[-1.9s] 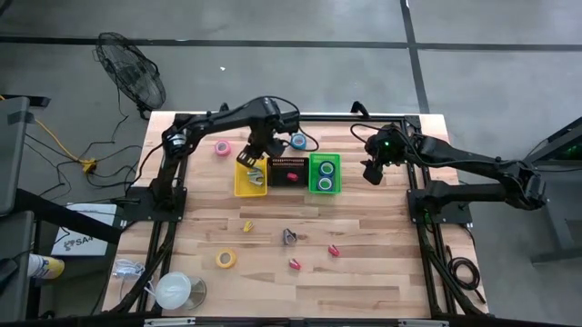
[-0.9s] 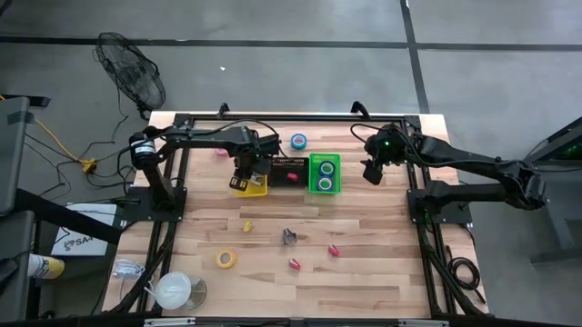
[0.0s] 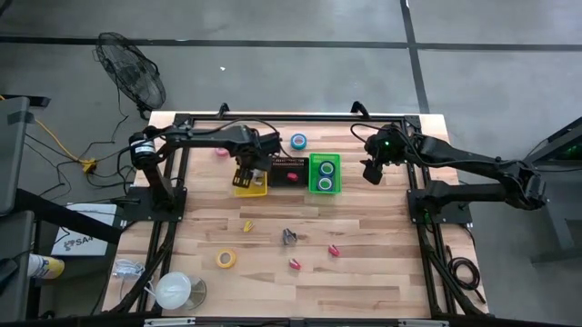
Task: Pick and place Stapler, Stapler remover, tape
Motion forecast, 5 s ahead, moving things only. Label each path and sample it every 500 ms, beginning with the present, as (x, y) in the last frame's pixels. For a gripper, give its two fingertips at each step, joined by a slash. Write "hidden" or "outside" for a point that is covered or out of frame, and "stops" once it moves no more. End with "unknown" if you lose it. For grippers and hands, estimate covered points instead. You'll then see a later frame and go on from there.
pink tape roll: (222, 147) (222, 147) (222, 147) (222, 147) hidden hidden hidden hidden (262, 147) (273, 155) (283, 161)
robot's left gripper: (251, 162)/(247, 173) (250, 150)/(247, 162) (240, 138)/(239, 151) (225, 145)/(226, 157) (224, 143)/(226, 155) (223, 148)/(226, 158) (224, 156)/(225, 160) (223, 153)/(223, 155) (249, 150)/(249, 152) (278, 163)/(277, 165) (284, 168)/(284, 170)
robot's right gripper: (360, 162)/(364, 151) (360, 162)/(365, 152) (360, 162)/(364, 152) (360, 162)/(365, 152) (360, 162)/(365, 152) (359, 161)/(363, 150) (359, 161)/(363, 150) (358, 160)/(363, 150) (346, 158)/(350, 147) (322, 161)/(323, 148) (310, 165)/(311, 151)

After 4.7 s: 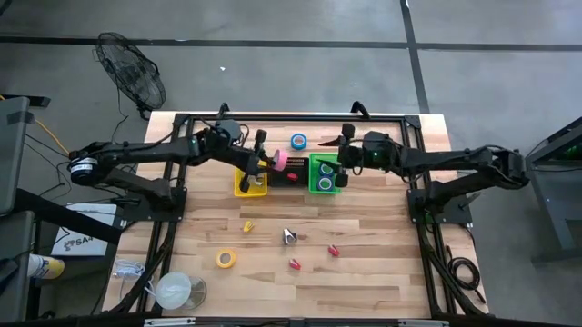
pink tape roll: (280, 161) (285, 161) (291, 161) (294, 161) (293, 161) (293, 160) (294, 158) (299, 153) (314, 155) (325, 166) (324, 182)
robot's left gripper: (281, 168)/(280, 170) (287, 166)/(286, 169) (295, 167)/(294, 170) (295, 168)/(294, 171) (295, 169)/(294, 171) (295, 169)/(294, 171) (297, 159)/(296, 165) (295, 145)/(294, 159) (289, 132)/(289, 146) (286, 137)/(286, 150) (283, 141)/(282, 154)
robot's right gripper: (316, 160)/(317, 146) (310, 166)/(312, 151) (301, 167)/(303, 152) (300, 162)/(303, 147) (294, 160)/(297, 145) (294, 154)/(297, 144) (294, 151)/(295, 149) (298, 147)/(298, 145) (319, 151)/(320, 149) (328, 160)/(328, 159) (324, 176)/(323, 174)

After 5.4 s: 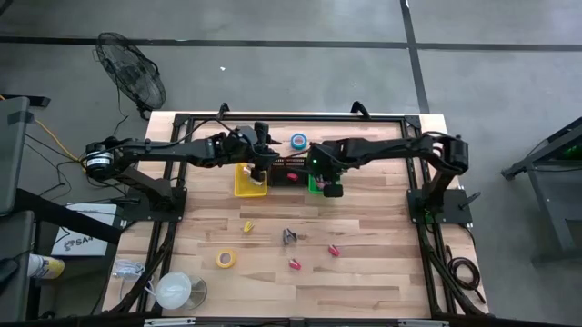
robot's left gripper: (282, 143)/(280, 156) (282, 144)/(280, 157) (281, 144)/(280, 157) (281, 144)/(280, 157) (281, 145)/(280, 157) (279, 145)/(278, 158) (274, 140)/(273, 153) (262, 137)/(262, 149) stops
robot's right gripper: (324, 175)/(324, 174) (325, 178)/(325, 177) (327, 180)/(327, 178) (324, 182)/(324, 177) (321, 176)/(322, 168) (312, 150)/(314, 142) (301, 131)/(305, 123) (299, 132)/(303, 126) (299, 137)/(303, 131) stops

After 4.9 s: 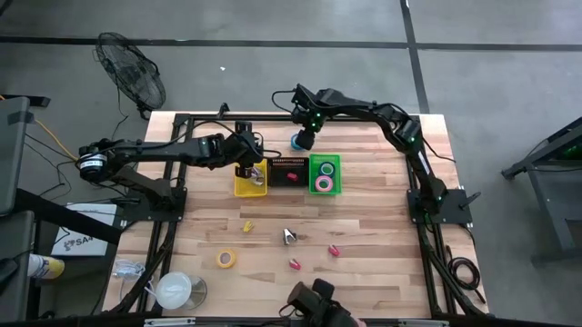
blue tape roll: (298, 141) hidden hidden hidden hidden (324, 174) (324, 174) hidden hidden hidden hidden
robot's right gripper: (302, 140)/(305, 134) (303, 143)/(306, 138) (314, 141)/(315, 140) (325, 139)/(326, 138) (330, 153)/(331, 151) (328, 156)/(328, 154) (328, 160)/(328, 158) (332, 165)/(333, 164) (331, 162)/(331, 160) (327, 165)/(328, 161) (328, 166)/(330, 158)

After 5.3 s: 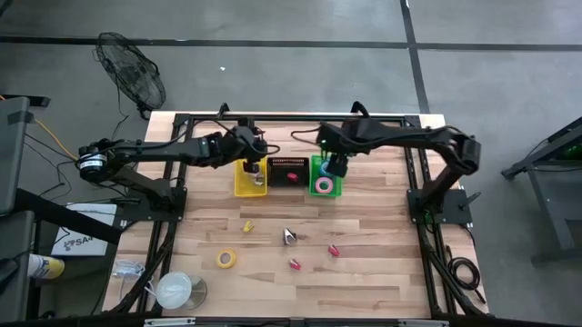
robot's left gripper: (265, 130)/(266, 143) (257, 115)/(260, 128) (254, 116)/(258, 127) (253, 121)/(257, 131) (253, 130)/(258, 139) (253, 130)/(261, 138) (251, 133)/(260, 139) (253, 139)/(262, 145) (254, 141)/(263, 147) (254, 145)/(262, 152) (259, 148)/(261, 150)
robot's right gripper: (336, 156)/(340, 145) (353, 147)/(358, 137) (355, 152)/(360, 141) (358, 154)/(362, 143) (358, 157)/(362, 147) (359, 158)/(363, 147) (358, 160)/(362, 150) stops

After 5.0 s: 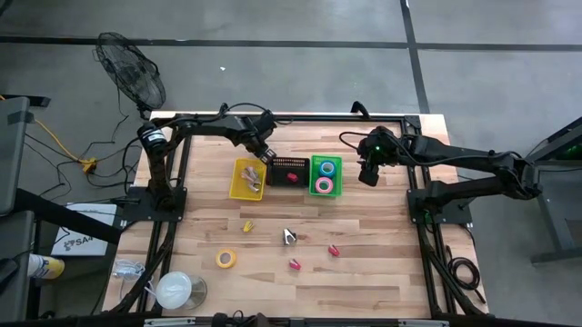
small green stapler: hidden hidden hidden hidden hidden hidden (284, 170) (287, 170) (287, 170) hidden (276, 180)
robot's left gripper: (259, 148)/(261, 150) (268, 139)/(270, 142) (259, 144)/(260, 147) (256, 159)/(256, 162) (251, 168)/(251, 172) (272, 167)/(272, 171) (282, 169)/(281, 173) (286, 167)/(285, 171) (287, 164)/(284, 172) (282, 162)/(279, 173) (265, 172)/(262, 182)

